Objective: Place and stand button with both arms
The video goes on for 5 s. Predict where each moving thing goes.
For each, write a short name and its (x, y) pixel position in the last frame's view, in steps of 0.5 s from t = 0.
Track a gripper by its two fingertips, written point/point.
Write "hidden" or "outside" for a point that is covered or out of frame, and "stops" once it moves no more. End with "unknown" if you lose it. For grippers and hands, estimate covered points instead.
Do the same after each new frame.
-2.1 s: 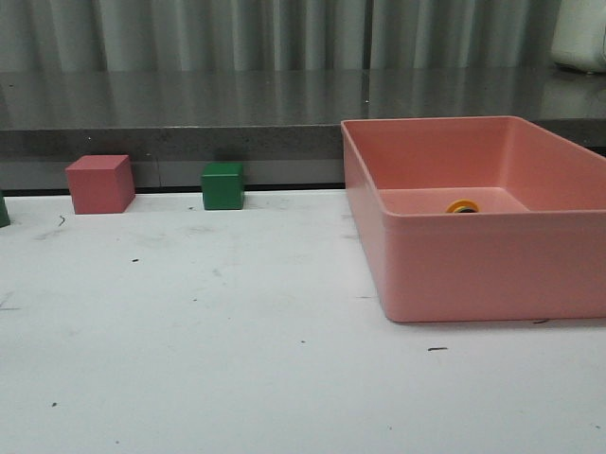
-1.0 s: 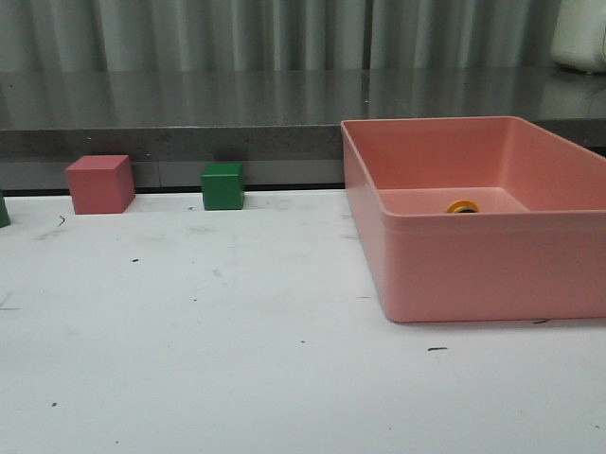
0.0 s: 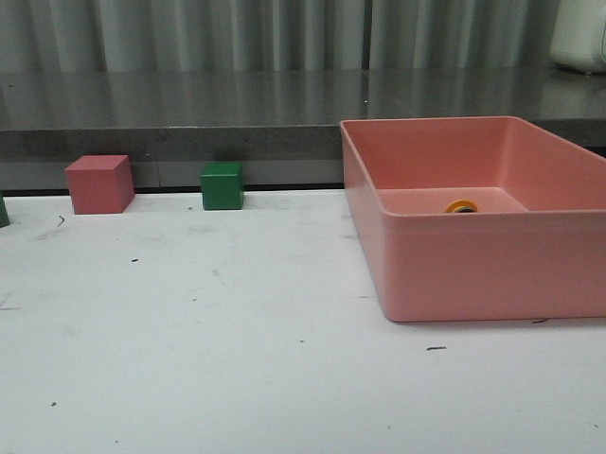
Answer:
yellow push button switch: (471, 225) (471, 225) (471, 225) (471, 225) (471, 225) (476, 220) (442, 120) (330, 98) (167, 226) (177, 275) (178, 289)
robot's right gripper: outside outside outside (495, 143)/(565, 144) (446, 229)/(504, 229) (457, 241)/(492, 240) (461, 114)/(499, 116) (233, 67)/(275, 74) (132, 232)/(179, 236) (152, 285)/(195, 291) (124, 245)/(193, 255)

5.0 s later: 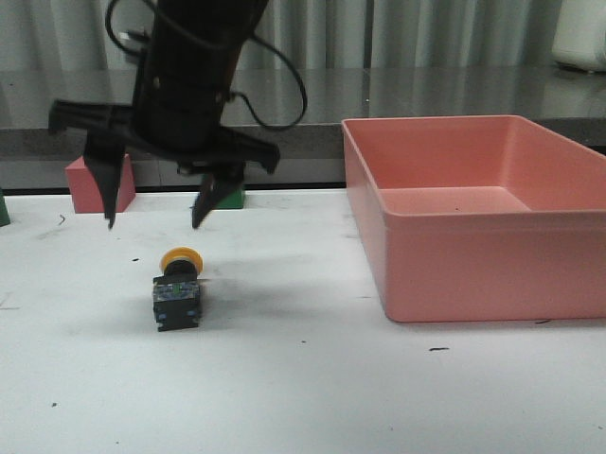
yellow push button switch: (178, 289) (178, 289) (178, 289) (178, 289) (178, 289) (178, 289) (178, 289) (178, 289) (179, 284) (181, 262) (183, 241)
robot's left gripper: outside outside outside outside outside outside outside/(18, 90) (97, 229)/(179, 218) (143, 290)/(220, 281) (163, 298)/(224, 291) (178, 271)/(207, 269)
robot's right gripper: (120, 229)/(188, 238) (253, 76)/(253, 76) (560, 17)/(561, 17) outside outside outside stops

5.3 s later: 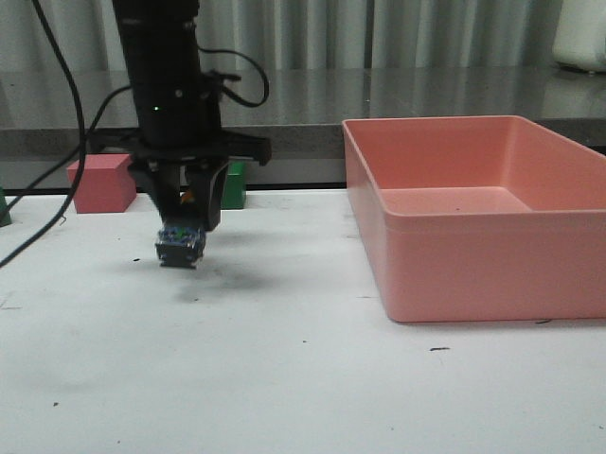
yellow push button switch: (184, 228) (174, 144) (163, 87) (149, 153) (134, 218) (133, 249) (138, 252) stops
robot's left gripper: (183, 228)/(210, 230) (215, 106)/(242, 107) (145, 56)/(173, 53) (104, 143)/(130, 141) (121, 226)/(145, 227) (124, 245)/(150, 246) (115, 240)/(161, 242) (93, 156)/(143, 157) outside outside outside

